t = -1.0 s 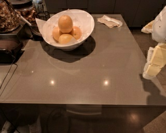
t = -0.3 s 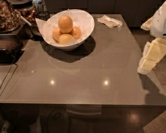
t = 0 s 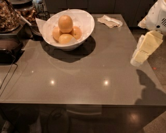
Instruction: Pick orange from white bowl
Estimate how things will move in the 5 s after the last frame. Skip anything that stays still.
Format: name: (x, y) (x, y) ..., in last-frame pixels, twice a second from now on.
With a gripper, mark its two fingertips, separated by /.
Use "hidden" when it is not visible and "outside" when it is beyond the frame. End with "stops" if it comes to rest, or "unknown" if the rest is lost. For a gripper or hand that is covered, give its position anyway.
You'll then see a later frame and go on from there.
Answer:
robot gripper with yellow fingers: (133, 64)/(138, 25) (120, 53)/(126, 22) (115, 49)/(121, 21) (107, 44)/(114, 19) (100, 39)/(106, 16) (92, 33)/(98, 14) (84, 29)/(90, 13) (76, 27)/(82, 13) (69, 27)/(74, 14) (63, 29)/(68, 15) (60, 31)/(65, 17)

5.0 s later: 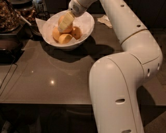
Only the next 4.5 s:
orange: (65, 24) (65, 24) (65, 24) (65, 23) (64, 22) (64, 21) (64, 20) (63, 20) (61, 22) (58, 24)
robot gripper with yellow fingers: (60, 31)/(65, 17) (60, 30)/(64, 18) (60, 29)/(63, 20) (60, 29)/(63, 20) (59, 27)/(62, 19) (58, 27)/(62, 18) (58, 26)/(61, 17) (56, 26)/(60, 17) (52, 28)/(56, 18) (48, 30)/(52, 20)

